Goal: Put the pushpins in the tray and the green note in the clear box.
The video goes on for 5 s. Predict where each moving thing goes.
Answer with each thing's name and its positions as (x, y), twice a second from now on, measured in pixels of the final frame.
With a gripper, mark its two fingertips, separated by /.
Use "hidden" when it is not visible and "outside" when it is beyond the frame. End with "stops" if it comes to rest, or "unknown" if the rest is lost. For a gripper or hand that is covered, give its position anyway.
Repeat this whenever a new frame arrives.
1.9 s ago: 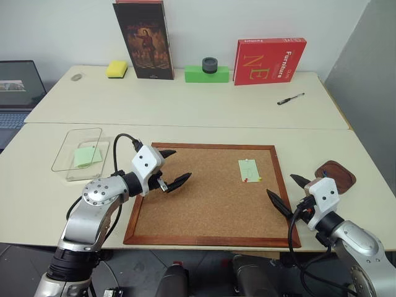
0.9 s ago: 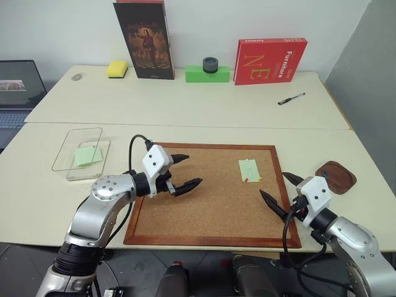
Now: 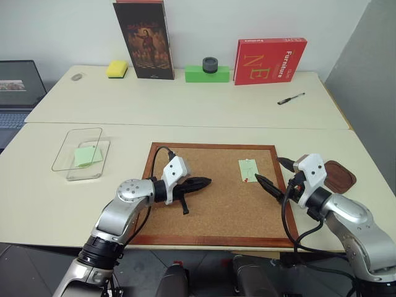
white pushpin: (246, 160) (246, 160) (246, 160) (246, 160) (245, 159) (246, 152) (257, 142) hidden (338, 171) stops
left gripper: (212, 179)/(212, 181) (211, 186)/(211, 187) (211, 189)/(211, 190) (211, 190)/(211, 191) (211, 190)/(211, 192) stops
right gripper: (276, 158)/(254, 174) (265, 154)/(246, 167) (256, 153)/(240, 164) (248, 156)/(242, 161) (245, 156)/(243, 158) (246, 151)/(245, 152) (269, 145)/(268, 146) (327, 163)/(326, 165) (339, 169)/(337, 171) (340, 168)/(327, 172) (303, 166)/(283, 175)

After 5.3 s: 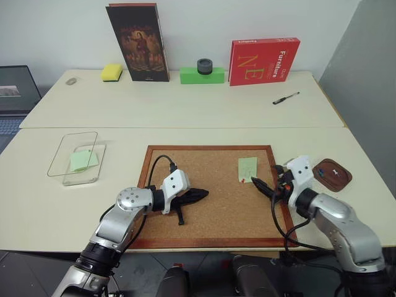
yellow pushpin: hidden (256, 178) (256, 178) (253, 174) (265, 170) (305, 169) (334, 171) stops
right gripper: (274, 166)/(251, 178) (261, 173)/(249, 180) (257, 178)/(254, 180) (254, 173)/(251, 175) (265, 168)/(263, 171) (306, 168)/(303, 170) (325, 171)/(321, 175) (297, 173)/(289, 181) (269, 176)/(256, 188) (251, 176)/(241, 188) (247, 178)/(241, 185)

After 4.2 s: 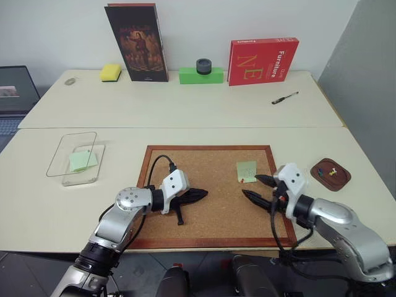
red pushpin: (242, 180) (242, 180) (242, 180) (242, 180) (239, 174) (236, 165) (230, 157) (224, 156) (223, 156) (222, 156) hidden
green note: (247, 171) (247, 171) (247, 171) (247, 171) (246, 164) (244, 155) (238, 148) (235, 147) (235, 148) (235, 149) (232, 145)
left gripper: (209, 191)/(209, 192) (209, 191)/(209, 192) (209, 191)/(209, 192) (209, 192)/(209, 193) (207, 190)/(207, 193) (192, 162)/(198, 171) (203, 136)/(213, 152) (225, 132)/(234, 148) (235, 138)/(240, 146) (235, 142)/(237, 145) (231, 138)/(232, 140)
right gripper: (254, 176)/(241, 190) (250, 177)/(241, 187) (245, 178)/(240, 183) (242, 179)/(240, 181) (239, 172)/(237, 175) (236, 163)/(234, 167) (230, 155)/(228, 159) (224, 154)/(223, 157) (223, 154)/(222, 158) (222, 154)/(221, 157) (253, 159)/(251, 162)

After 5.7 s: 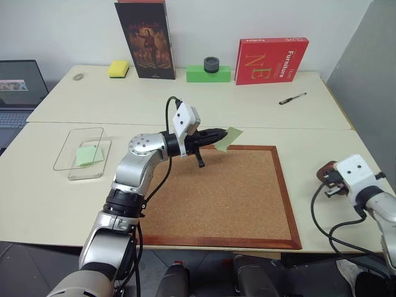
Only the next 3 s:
green note: (227, 139) (229, 140) (228, 138) (166, 142) (96, 154) (82, 157) (84, 159)
left gripper: (227, 131)/(228, 133) (229, 132)/(229, 134) (228, 130)/(228, 132) (165, 134)/(166, 135) (94, 145)/(96, 146) (71, 153)/(79, 150) (62, 155)/(82, 145)
right gripper: (327, 173)/(325, 176) (340, 175)/(333, 179) (344, 171)/(327, 179) (288, 151)/(274, 164) (221, 134)/(212, 154) (203, 134)/(196, 157) (199, 137)/(192, 160)

